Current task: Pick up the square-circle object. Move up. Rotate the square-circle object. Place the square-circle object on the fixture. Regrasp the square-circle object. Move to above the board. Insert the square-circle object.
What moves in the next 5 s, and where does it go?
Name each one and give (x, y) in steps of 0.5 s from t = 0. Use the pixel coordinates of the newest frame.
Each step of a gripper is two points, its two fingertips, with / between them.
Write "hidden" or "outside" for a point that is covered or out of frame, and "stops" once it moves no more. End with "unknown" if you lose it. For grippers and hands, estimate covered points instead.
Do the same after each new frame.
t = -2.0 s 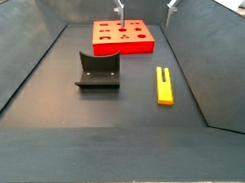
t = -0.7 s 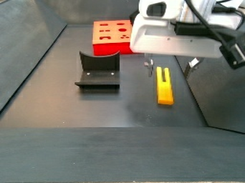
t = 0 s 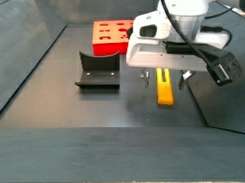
yellow two-pronged square-circle peg: (165, 87) (165, 87) (165, 87) (165, 86) (166, 85) (168, 75) (158, 58) (160, 52) (163, 53) (168, 56) (170, 60)
gripper: (148, 86)/(178, 87) (148, 91)/(178, 94) (157, 94)/(174, 96) (159, 94)/(172, 95) (159, 93)/(172, 94) (161, 83)/(175, 85) (151, 67)/(164, 69) (149, 61)/(163, 64) (150, 60)/(163, 65) (152, 59)/(162, 66) (154, 59)/(160, 67)

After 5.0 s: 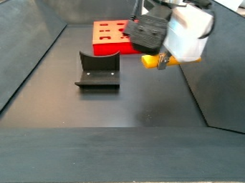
yellow two-pronged square-circle peg: (170, 60) (173, 63) (173, 66) (174, 70) (171, 72) (167, 73) (163, 76) (161, 87) (159, 94) (158, 97) (158, 97)
gripper: (154, 59)/(160, 67) (156, 59)/(157, 67) (158, 59)/(155, 67) (161, 60)/(153, 66) (162, 61)/(151, 64) (163, 62)/(150, 63) (164, 66)/(150, 66) (161, 77)/(148, 77) (160, 84)/(147, 84) (166, 82)/(139, 82) (170, 70)/(140, 69)

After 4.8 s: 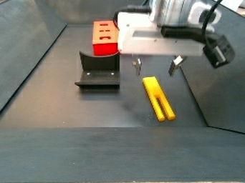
gripper: (168, 75)/(139, 75) (171, 63)/(141, 62) (170, 60)/(143, 65) (166, 58)/(146, 68) (161, 56)/(151, 71) (157, 54)/(156, 72) (151, 54)/(162, 73) (147, 55)/(167, 72) (144, 56)/(171, 70) (142, 58)/(172, 67) (141, 61)/(172, 64)

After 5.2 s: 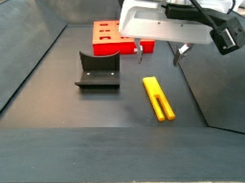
yellow two-pronged square-circle peg: (158, 97) (158, 97) (158, 97) (158, 97) (156, 94) (159, 82) (161, 70) (165, 55) (165, 42) (152, 34) (132, 32)
gripper: (141, 62)/(172, 64) (141, 73)/(170, 75) (140, 81)/(168, 83) (139, 86)/(166, 88) (146, 84)/(159, 85) (148, 73)/(161, 73) (149, 60)/(163, 61) (151, 46)/(166, 48) (154, 29)/(170, 31) (139, 26)/(155, 28) (123, 25)/(138, 26)

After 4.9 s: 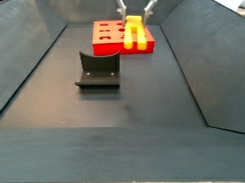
yellow two-pronged square-circle peg: (135, 32) (121, 31) (110, 23) (101, 22) (102, 22) (102, 27) (103, 45) (102, 56) (102, 58) stops
gripper: (127, 25)/(142, 26) (114, 24)/(129, 25) (104, 15)/(117, 16) (94, 13)/(108, 14) (94, 11)/(108, 11) (94, 10)/(108, 10) (95, 31)/(108, 31) (91, 46)/(113, 46) (85, 29)/(114, 30) (82, 10)/(113, 11) (100, 11)/(130, 11)

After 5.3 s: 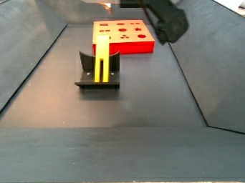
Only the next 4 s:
gripper: (111, 10)/(142, 11) (125, 22)/(152, 25) (127, 34)/(150, 40) (129, 36)/(147, 43) (131, 38)/(143, 43) (134, 40)/(138, 42) (129, 40)/(130, 41) (119, 40)/(118, 41) (111, 40)/(108, 41)

